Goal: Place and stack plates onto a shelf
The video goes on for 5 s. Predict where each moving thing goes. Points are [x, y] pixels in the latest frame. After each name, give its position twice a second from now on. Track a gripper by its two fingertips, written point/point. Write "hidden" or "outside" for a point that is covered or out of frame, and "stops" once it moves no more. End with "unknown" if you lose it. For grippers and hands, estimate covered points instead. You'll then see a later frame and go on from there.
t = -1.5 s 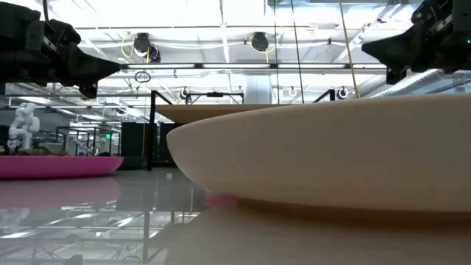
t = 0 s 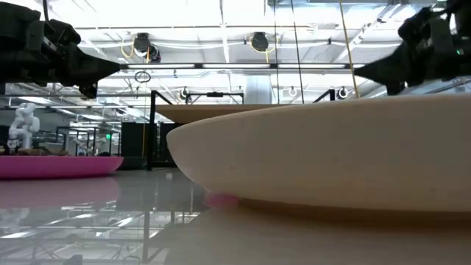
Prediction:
robot's left gripper: [119, 68]/[119, 68] [119, 67]/[119, 67] [119, 49]/[119, 49] [119, 49]/[119, 49] [119, 49]/[119, 49] [119, 49]/[119, 49] [119, 49]/[119, 49] [119, 49]/[119, 49] [118, 44]/[118, 44] stops
robot's right gripper: [353, 71]/[353, 71] [332, 47]/[332, 47] [333, 52]/[333, 53] [368, 108]/[368, 107] [371, 148]/[373, 145] [369, 170]/[372, 167] [374, 167]/[375, 166] [365, 123]/[365, 123] [308, 46]/[308, 46] [280, 78]/[280, 78] [279, 84]/[279, 84]

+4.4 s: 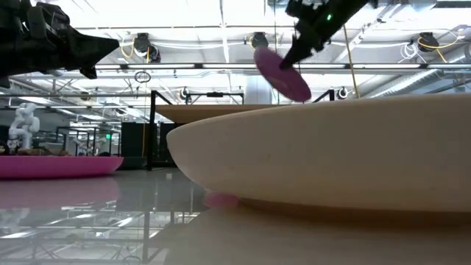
purple plate: [283, 74] [282, 82] [281, 90] [280, 97] stops
robot's left gripper: [118, 44]/[118, 44] [118, 44]/[118, 44] [118, 44]/[118, 44] [118, 44]/[118, 44] [118, 45]/[118, 45] [118, 43]/[118, 43] [126, 49]/[126, 49] [125, 110]/[126, 110] [112, 146]/[114, 148] [109, 158]/[111, 162] [103, 169]/[105, 173]
robot's right gripper: [281, 70]/[281, 70] [280, 85]/[280, 85] [276, 82]/[276, 82] [265, 71]/[266, 71] [251, 43]/[251, 43] [254, 20]/[254, 21] outside outside outside outside outside

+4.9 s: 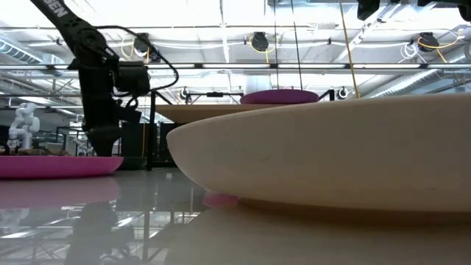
dark green plate: [113, 163] [108, 157] [119, 86] [216, 51] [266, 64] [273, 87] [273, 92] stops
robot's left gripper: [105, 165]/[107, 168] [112, 155]/[112, 155] [133, 77]/[133, 77] [223, 28]/[223, 28] [263, 68]/[263, 68] [262, 78]/[261, 82] [244, 22]/[245, 23] outside outside [163, 22]/[160, 9] [163, 20]/[160, 6]
robot's right gripper: outside outside outside outside outside outside outside outside [323, 9]/[321, 22] [380, 105]/[377, 113] [396, 151]/[393, 151]

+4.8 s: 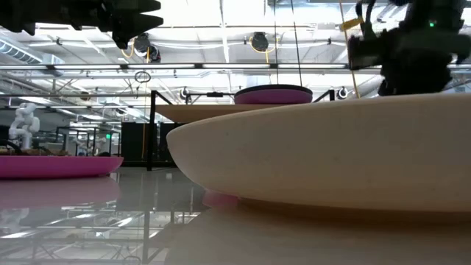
peach plate: hidden hidden hidden hidden hidden [341, 60] [292, 35] [279, 67] [279, 80] [279, 89] [279, 91]
robot's left gripper: [163, 20]/[160, 6] [163, 21]/[160, 7] [162, 32]/[159, 20] [162, 31]/[159, 21] [163, 30]/[159, 20] [163, 25]/[160, 14] [163, 25]/[160, 14] [163, 19]/[160, 8] [163, 20]/[160, 8] [163, 26]/[161, 16] [162, 34]/[162, 27]
robot's right gripper: [392, 136]/[388, 139] [400, 159]/[399, 158] [406, 167]/[405, 165] [418, 174]/[417, 174] [403, 111]/[403, 111] [326, 43]/[326, 43] [282, 24]/[282, 24] [267, 66]/[267, 66] [268, 71]/[270, 71] [281, 30]/[284, 35] [300, 33]/[300, 40]

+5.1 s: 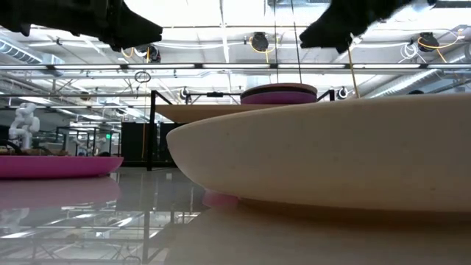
pink plate: hidden hidden hidden hidden hidden hidden [248, 4] [270, 50] [277, 75] [280, 86] [280, 86]
robot's left gripper: [162, 37]/[162, 30] [167, 38]/[165, 34] [206, 78]/[194, 82] [210, 142]/[188, 158] [223, 163]/[211, 174] [216, 106]/[216, 107] [232, 4]/[232, 5] [260, 53]/[260, 54] [257, 71]/[256, 74] [245, 13]/[246, 17] outside
robot's right gripper: [302, 39]/[301, 47] [319, 4]/[314, 14] outside outside outside outside outside outside outside outside outside

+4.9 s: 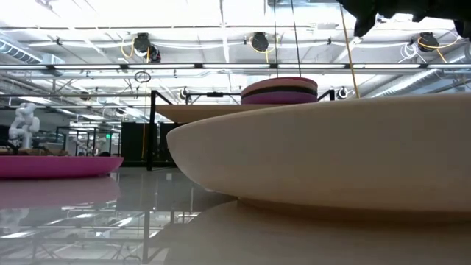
beige plate: [353, 153] [353, 153] [353, 153] [353, 153] [353, 153] [359, 140] [243, 13] [210, 32] [209, 61] [209, 86] [207, 99]
robot's left gripper: outside outside [160, 11]/outside [160, 12]/outside [160, 13]/outside [160, 13]/outside [158, 9]/outside outside outside outside outside
robot's right gripper: outside [307, 21]/[303, 34] [317, 98]/[311, 111] [315, 123]/[309, 137] [317, 149]/[311, 163] [311, 159]/[311, 159] [245, 34]/[245, 34] [234, 41]/[234, 41] [227, 81]/[227, 81] [229, 90]/[229, 90] [230, 89]/[232, 90]

